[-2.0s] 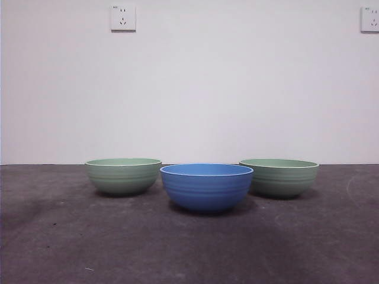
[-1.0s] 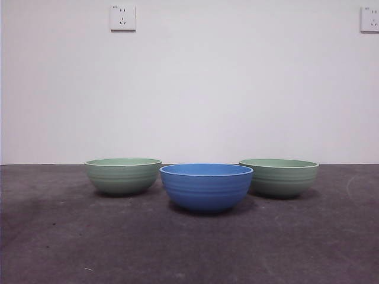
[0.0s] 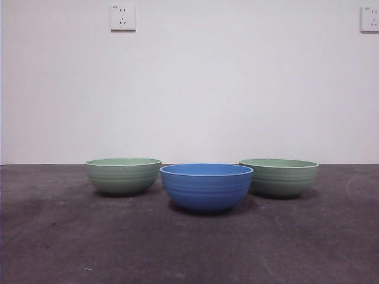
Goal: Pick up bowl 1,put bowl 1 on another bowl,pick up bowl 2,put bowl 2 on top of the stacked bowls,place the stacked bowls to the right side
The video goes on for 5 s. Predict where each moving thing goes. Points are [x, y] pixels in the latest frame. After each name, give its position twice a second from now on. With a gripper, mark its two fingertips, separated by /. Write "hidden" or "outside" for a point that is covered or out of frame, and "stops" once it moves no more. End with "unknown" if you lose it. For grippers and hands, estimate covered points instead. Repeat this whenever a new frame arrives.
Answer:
green bowl: [279, 178] [279, 178] [279, 178] [279, 178] [274, 161] [261, 118] [233, 132] [211, 166] [206, 175] stops
left gripper: outside outside outside outside outside outside outside outside [6, 59]/[49, 17] [36, 98]/[82, 73] [68, 147]/[113, 139]
right gripper: outside [313, 80]/[369, 105] [302, 115]/[354, 133] [297, 154]/[334, 165] [301, 152]/[317, 157] [292, 112]/[302, 115] [266, 124]/[274, 126] [241, 151]/[255, 154] [249, 79]/[272, 90] outside outside

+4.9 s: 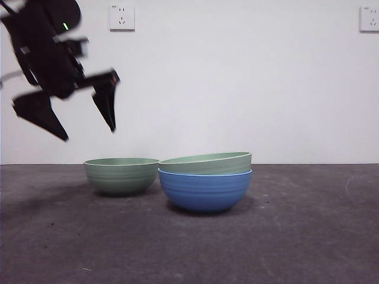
green bowl: [206, 175] [206, 175] [206, 175] [206, 175] [206, 175] [206, 175] [206, 175] [206, 175] [207, 175] [211, 173] [227, 153]
green bowl: [123, 176] [123, 176] [126, 172] [150, 120] [199, 147] [205, 164] [204, 166] [204, 166] [206, 165] [211, 160] [227, 141]
blue bowl: [206, 188] [206, 188] [206, 188] [206, 188] [206, 188] [206, 188] [206, 188] [206, 188] [207, 188] [209, 186] [226, 166]
left gripper: [67, 140]/[114, 131] [73, 172]/[112, 166] [93, 165]/[98, 166] [114, 114]/[119, 115] [162, 142]/[167, 143] [158, 156]/[187, 149] [115, 51]/[152, 33] outside outside outside outside
right gripper: outside outside outside outside outside outside [274, 13]/[322, 43] [232, 130]/[289, 151] [235, 173]/[279, 190] [246, 167]/[258, 172] [263, 147]/[274, 153]

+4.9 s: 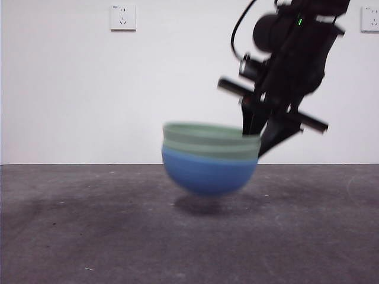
green bowl: [211, 158] [290, 135] [292, 155] [293, 170] stops
green bowl: [211, 146] [290, 123] [291, 145] [292, 162] stops
blue bowl: [209, 171] [289, 146] [291, 166] [293, 182] stops
right gripper: [247, 152]/[258, 158] [322, 128]/[334, 132] [317, 147]/[338, 156] [318, 142]/[347, 155] [330, 76]/[365, 89] outside outside outside outside outside outside

